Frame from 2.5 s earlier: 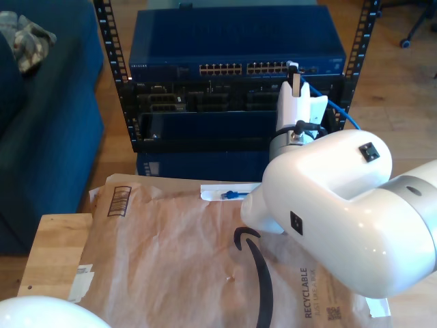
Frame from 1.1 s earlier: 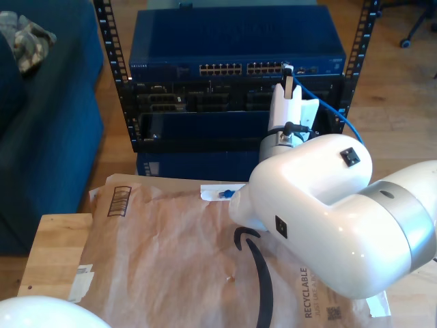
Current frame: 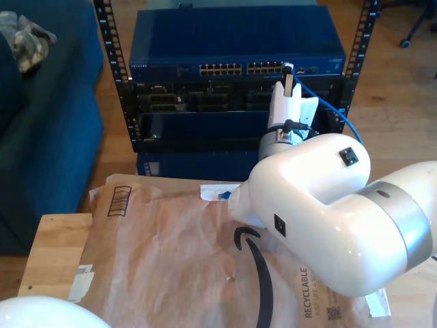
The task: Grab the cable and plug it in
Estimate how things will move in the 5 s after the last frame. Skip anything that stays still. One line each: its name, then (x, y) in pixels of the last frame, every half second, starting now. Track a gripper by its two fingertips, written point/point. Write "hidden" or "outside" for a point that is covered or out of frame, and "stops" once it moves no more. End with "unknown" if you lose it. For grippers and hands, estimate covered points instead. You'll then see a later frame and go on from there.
robot's right gripper: (289, 70)/(288, 74) (287, 70)/(287, 74) (284, 69)/(284, 73) (287, 57)/(284, 74) (291, 89)/(292, 119) (365, 103)/(384, 144) outside outside outside outside outside

